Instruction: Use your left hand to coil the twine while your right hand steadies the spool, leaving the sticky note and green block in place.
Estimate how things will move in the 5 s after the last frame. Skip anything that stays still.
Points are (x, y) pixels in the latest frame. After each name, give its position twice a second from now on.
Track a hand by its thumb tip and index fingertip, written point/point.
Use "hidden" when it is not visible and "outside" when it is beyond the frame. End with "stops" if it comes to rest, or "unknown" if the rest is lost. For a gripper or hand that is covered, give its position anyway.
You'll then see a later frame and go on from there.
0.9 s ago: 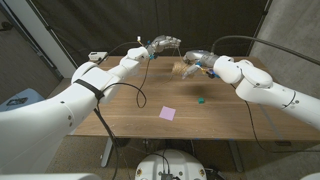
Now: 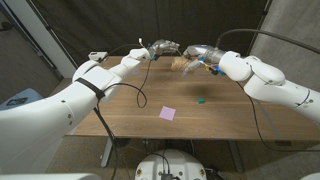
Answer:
spool of brown twine: (181, 64) (182, 62) (183, 61) (185, 56) (185, 53) (187, 49) (189, 45) stops
left robot hand: (175, 51)/(178, 46) (174, 57)/(178, 54) (172, 63)/(176, 60) (174, 66)/(178, 63) (176, 70)/(181, 66) (178, 73)/(183, 69) (180, 76)/(185, 73) (183, 80)/(188, 76) (186, 83)/(191, 80) (188, 84)/(194, 81) (190, 84)/(197, 82)
right robot hand: (182, 75)/(184, 58) (182, 73)/(185, 56) (184, 71)/(186, 54) (185, 67)/(187, 50) (185, 62)/(187, 47) (187, 59)/(189, 43) (189, 55)/(191, 39) (188, 53)/(191, 37) stops

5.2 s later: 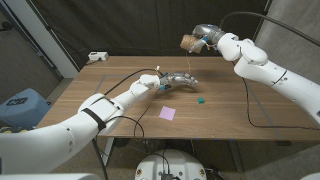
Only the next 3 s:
left robot hand: (190, 84)/(198, 82) (193, 84)/(199, 82) (191, 85)/(199, 83) (190, 86)/(199, 84) (186, 87)/(196, 85) (185, 88)/(194, 87) (184, 88)/(193, 87)

